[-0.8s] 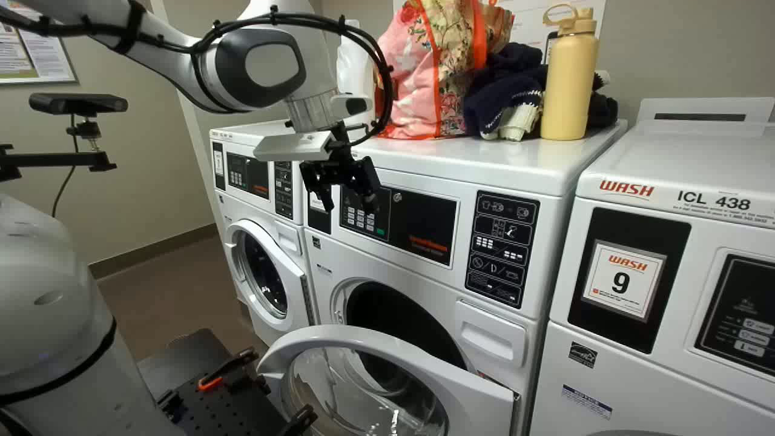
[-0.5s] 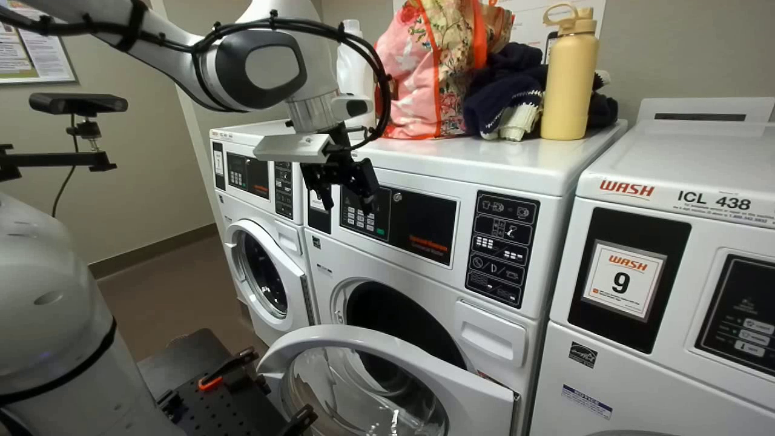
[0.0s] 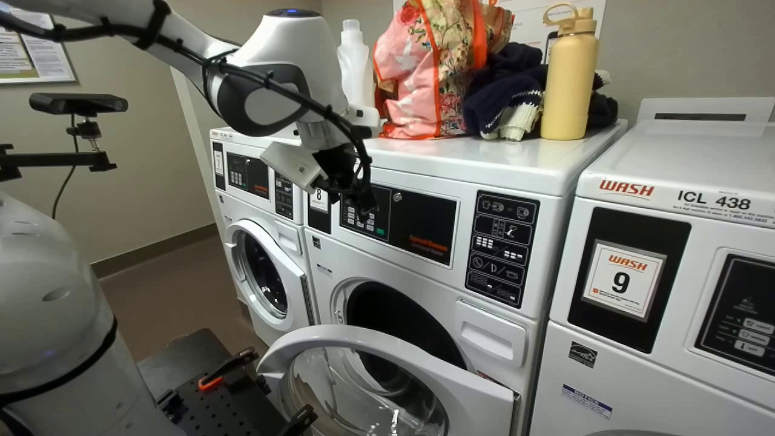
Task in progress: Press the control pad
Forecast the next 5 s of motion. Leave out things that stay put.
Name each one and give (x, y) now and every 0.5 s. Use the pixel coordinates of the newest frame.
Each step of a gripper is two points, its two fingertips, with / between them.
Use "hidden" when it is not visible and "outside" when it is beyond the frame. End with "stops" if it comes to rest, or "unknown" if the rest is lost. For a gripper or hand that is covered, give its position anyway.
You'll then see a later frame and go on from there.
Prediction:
gripper: (365, 219)/(338, 202) (368, 222)/(351, 194) (361, 217)/(358, 183) (352, 216)/(356, 179) (343, 219)/(351, 182) (341, 225)/(348, 191) (348, 240)/(351, 227) (368, 237)/(368, 237) (380, 232)/(380, 232) (362, 225)/(362, 225) (359, 223)/(359, 222)

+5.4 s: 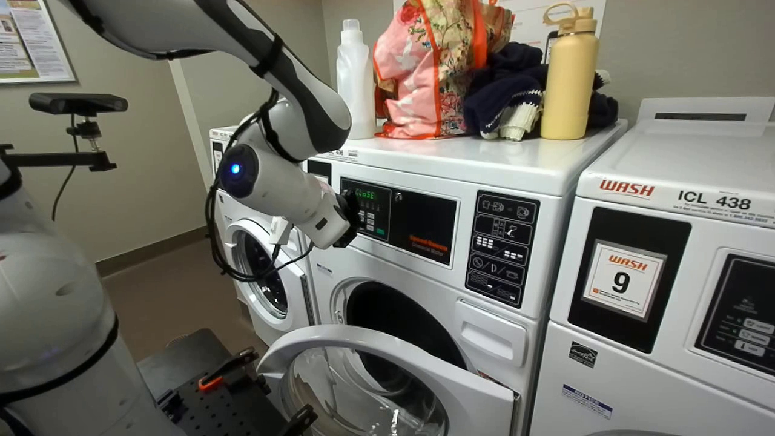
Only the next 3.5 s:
gripper: (360, 229)/(360, 229) (366, 226)/(366, 226) (367, 228)/(367, 227) (367, 228)/(367, 227) (372, 221)/(372, 220) (354, 220)/(354, 219) (334, 208)/(334, 208) (324, 184)/(324, 183)

